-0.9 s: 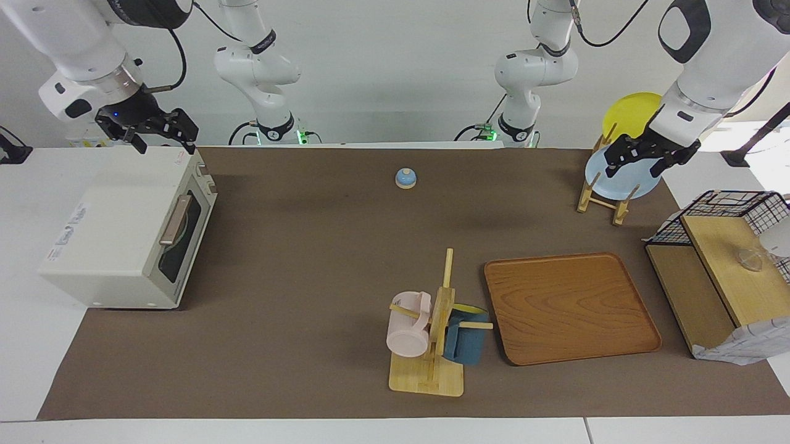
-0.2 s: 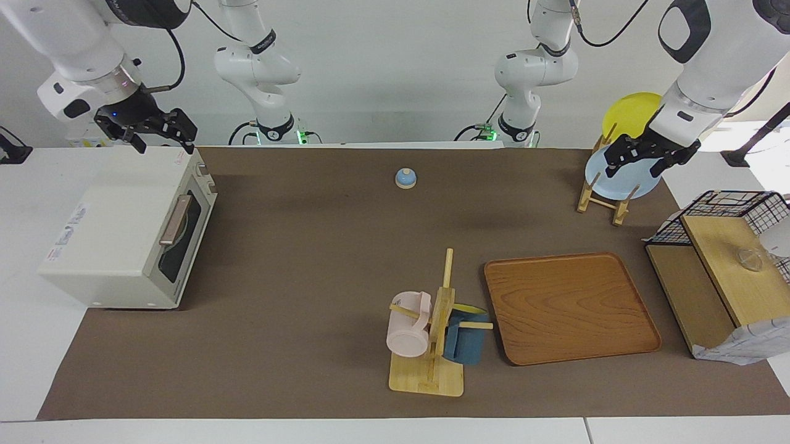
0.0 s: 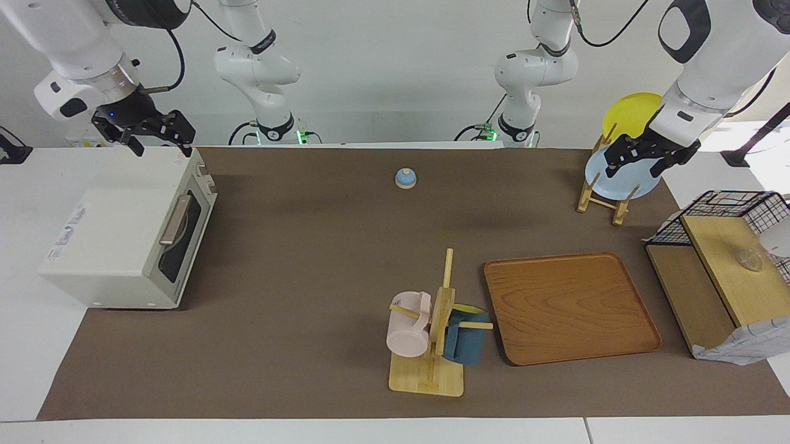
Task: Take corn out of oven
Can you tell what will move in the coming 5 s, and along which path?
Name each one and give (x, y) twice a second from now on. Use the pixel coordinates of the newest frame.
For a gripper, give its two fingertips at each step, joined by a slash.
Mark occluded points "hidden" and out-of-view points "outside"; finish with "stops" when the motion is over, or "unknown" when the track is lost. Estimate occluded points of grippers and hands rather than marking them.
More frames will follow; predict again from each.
oven door with glass window: (183, 236) (183, 236) (183, 236) (184, 236) (188, 236) (202, 241) (222, 253) stops
light green plate: hidden hidden hidden hidden hidden (170, 232) (170, 232) (172, 232) (182, 235) stops
robot's right gripper: (143, 152)/(187, 153) (162, 183)/(175, 184) (165, 210)/(165, 210) (171, 219)/(171, 219) (175, 222)/(175, 222) (227, 238)/(228, 238) (255, 270)/(256, 270) (242, 259)/(258, 261) (212, 241)/(231, 246) (214, 239)/(226, 242) (220, 241)/(222, 241)

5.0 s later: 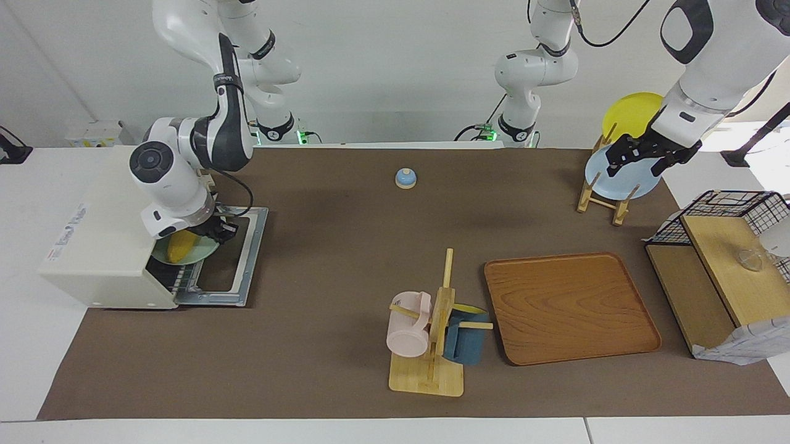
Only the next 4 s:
oven door with glass window: (223, 255) (223, 255) (223, 255) (223, 255) (223, 255) (223, 255) (223, 255) (204, 242) (187, 236)
light green plate: (185, 238) (299, 240) (387, 249) (405, 248) stops
yellow corn cob: (185, 236) (294, 237) (381, 246) (400, 247) (400, 247) (402, 250) (476, 270) (551, 296) (574, 301)
robot's left gripper: (615, 172)/(657, 170) (632, 171)/(673, 167) (650, 169)/(690, 163) (541, 192)/(579, 191) (416, 210)/(450, 215) (393, 243)/(417, 245) (451, 260)/(470, 259) (564, 294)/(588, 291) (605, 227)/(644, 220)
robot's right gripper: (220, 241)/(222, 241) (312, 240)/(313, 241) (422, 260)/(423, 260) (419, 258)/(438, 266) (317, 265)/(328, 268) (266, 268)/(267, 268) (258, 266)/(258, 266) (242, 251)/(243, 251) (167, 209)/(180, 211)

